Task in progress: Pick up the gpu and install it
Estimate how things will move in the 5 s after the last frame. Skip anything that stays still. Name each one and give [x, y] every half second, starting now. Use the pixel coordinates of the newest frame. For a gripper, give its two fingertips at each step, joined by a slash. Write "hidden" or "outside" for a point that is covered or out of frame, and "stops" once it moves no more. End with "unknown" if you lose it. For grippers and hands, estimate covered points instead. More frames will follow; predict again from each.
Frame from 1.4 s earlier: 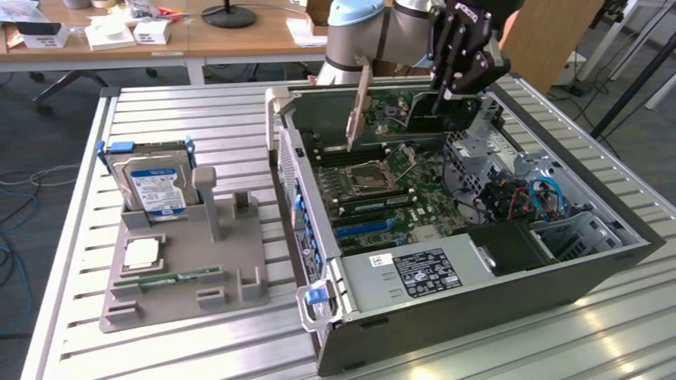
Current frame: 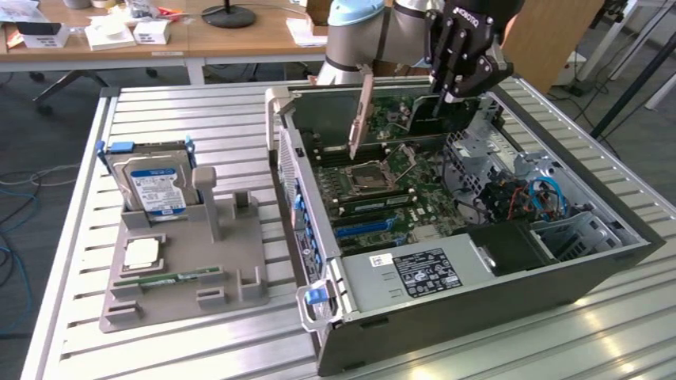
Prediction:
green graphics card with black cooler: [410, 116] [409, 121] [407, 127] [405, 132] [403, 137] [402, 142] [400, 147] [399, 152] [398, 156] [396, 161] [395, 166]
gripper: [430, 107]/[437, 115] [429, 113]/[435, 121] [427, 117]/[433, 126] [425, 122]/[431, 131] [424, 127]/[429, 135] [422, 133]/[427, 141] [420, 138]/[425, 146] [418, 143]/[423, 152] [416, 148]/[421, 157] [414, 153]/[419, 162] [413, 158]/[417, 166]

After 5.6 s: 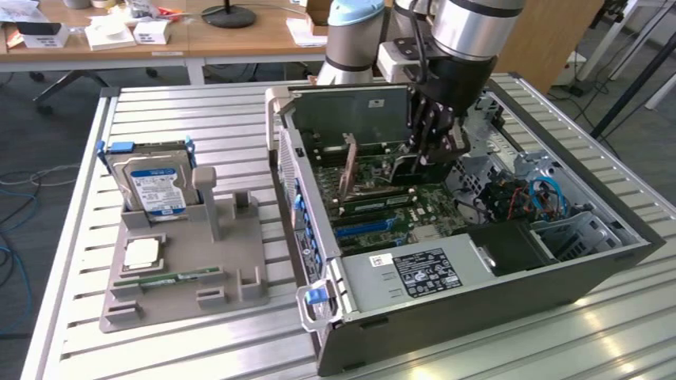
green graphics card with black cooler: [393, 171] [392, 173] [391, 173] [390, 174] [390, 176] [389, 177] [388, 179] [387, 180] [387, 181] stops
gripper: [411, 164]/[415, 172] [410, 166]/[414, 174] [408, 166]/[412, 174] [407, 166]/[411, 174] [406, 169]/[410, 177] [405, 170]/[409, 179] [405, 170]/[409, 179] [403, 171]/[407, 179] [403, 172]/[407, 181] [402, 175]/[406, 183] [401, 178]/[404, 186]

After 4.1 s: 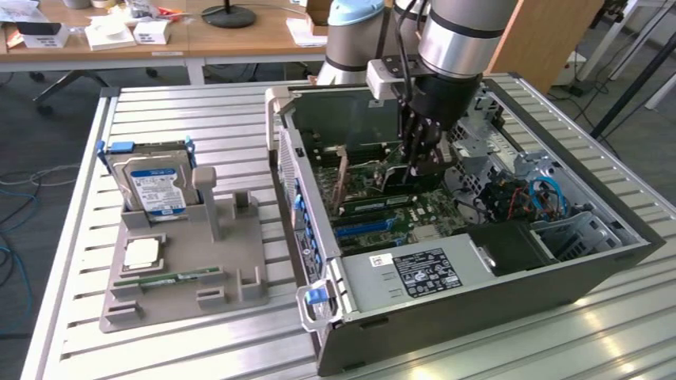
green graphics card with black cooler: [387, 182] [386, 184] [385, 187] [384, 189] [383, 191] [382, 193] [381, 193] [380, 194] stops
gripper: [402, 173]/[406, 181] [402, 175]/[405, 184] [400, 179]/[404, 187] [399, 182]/[403, 191] [398, 184]/[402, 192] [398, 184]/[402, 193] [398, 184]/[402, 193] [396, 185]/[400, 193] stops

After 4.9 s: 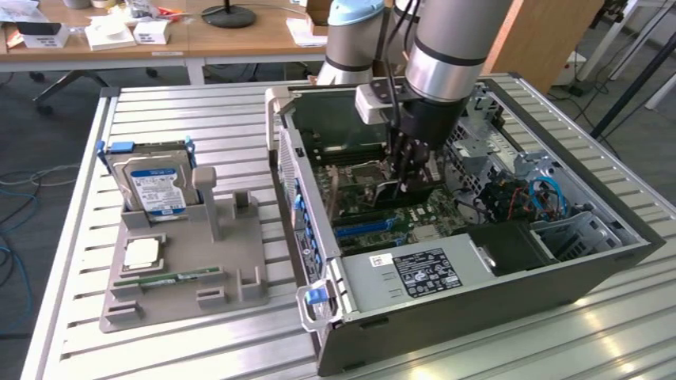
gripper: [393, 188]/[397, 196] [392, 188]/[396, 196] [391, 190]/[395, 199] [390, 194]/[394, 202] [389, 196]/[393, 205] [389, 196]/[393, 205] [387, 197]/[390, 205] stops

